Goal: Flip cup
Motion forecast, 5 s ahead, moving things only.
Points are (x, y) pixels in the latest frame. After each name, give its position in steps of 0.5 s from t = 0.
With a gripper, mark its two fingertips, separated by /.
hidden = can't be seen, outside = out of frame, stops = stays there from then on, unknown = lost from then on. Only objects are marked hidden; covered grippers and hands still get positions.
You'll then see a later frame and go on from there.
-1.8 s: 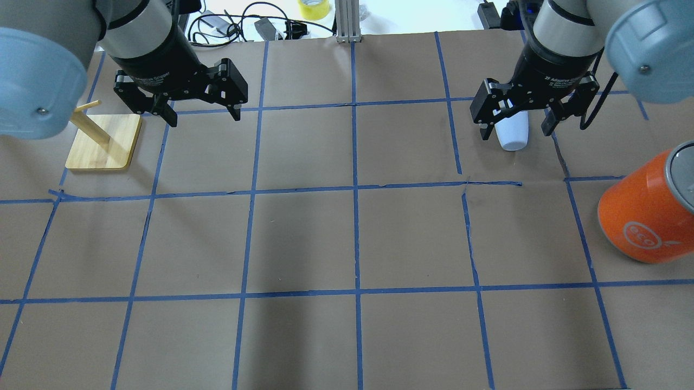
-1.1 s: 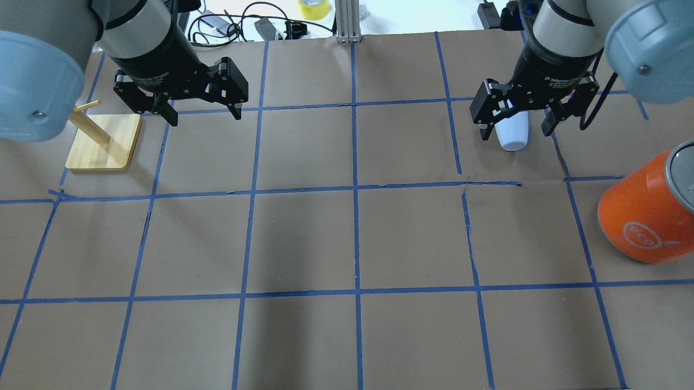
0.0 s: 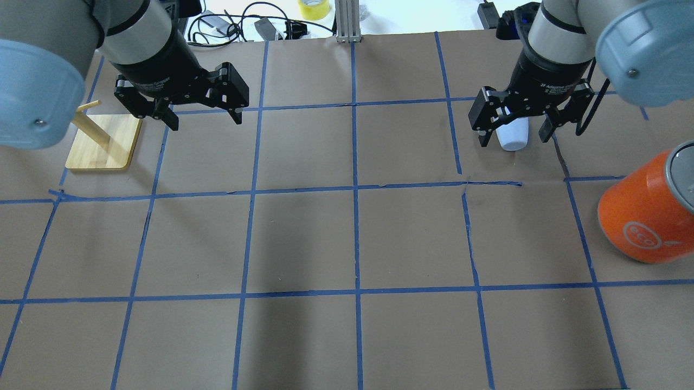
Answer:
pale blue cup: (511, 128) (511, 128) (511, 128) (511, 128) (512, 127) (514, 124) (459, 123) (381, 122) (335, 134) (318, 154) (308, 166)
robot's right gripper: (484, 142)/(540, 138) (494, 133)/(547, 129) (504, 118)/(550, 114) (500, 120)/(538, 114) (497, 132)/(533, 125) (497, 126)/(527, 122) (445, 112)/(473, 102) (367, 127)/(391, 109) (334, 155)/(342, 126) (319, 169)/(317, 140) (309, 182)/(306, 154)

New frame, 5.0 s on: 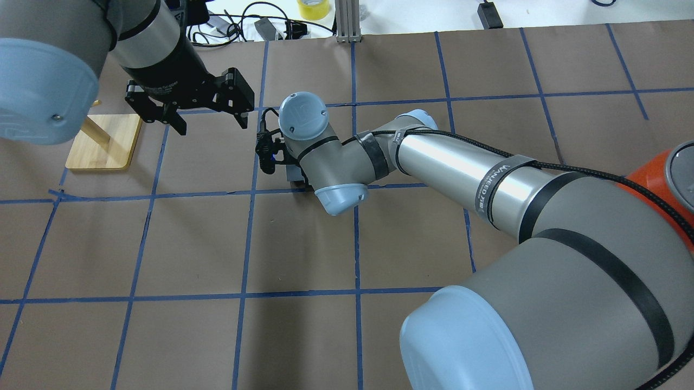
pale blue cup: (308, 166) (307, 160) (307, 155) (307, 155) (307, 167) (308, 171) (311, 167) (311, 151) (275, 122) (233, 117) (193, 124)
robot's left gripper: (187, 130)/(242, 123) (181, 121)/(233, 111) (184, 122)/(222, 106) (222, 130)/(244, 116) (262, 149)/(273, 138) (290, 164)/(300, 152) (307, 167)/(314, 157) (309, 150)/(310, 149) (282, 118)/(283, 117) (221, 117)/(223, 118) (198, 130)/(200, 132)
robot's right gripper: (309, 182)/(306, 153) (307, 182)/(304, 149) (306, 158)/(308, 121) (365, 113)/(384, 77) (416, 85)/(455, 61) (452, 99)/(506, 91) (498, 105)/(557, 104) (506, 101)/(568, 102) (507, 102)/(570, 103) (509, 104)/(572, 105) (509, 109)/(571, 110)

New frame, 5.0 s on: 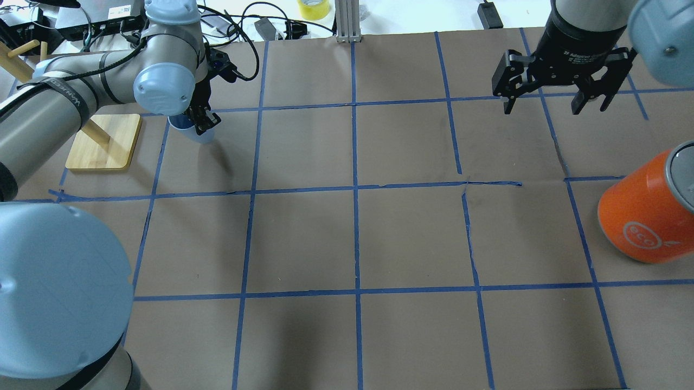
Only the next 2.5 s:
robot's left gripper: (198, 130)/(200, 131) (194, 129)/(205, 139) (175, 99)/(204, 123) (146, 88)/(193, 103) (136, 114)/(192, 120) (134, 104)/(192, 105)
robot's right gripper: (509, 109)/(571, 110) (509, 114)/(571, 115) (509, 115)/(571, 116) (509, 118)/(571, 118) (509, 120)/(571, 120) (508, 126)/(571, 125)

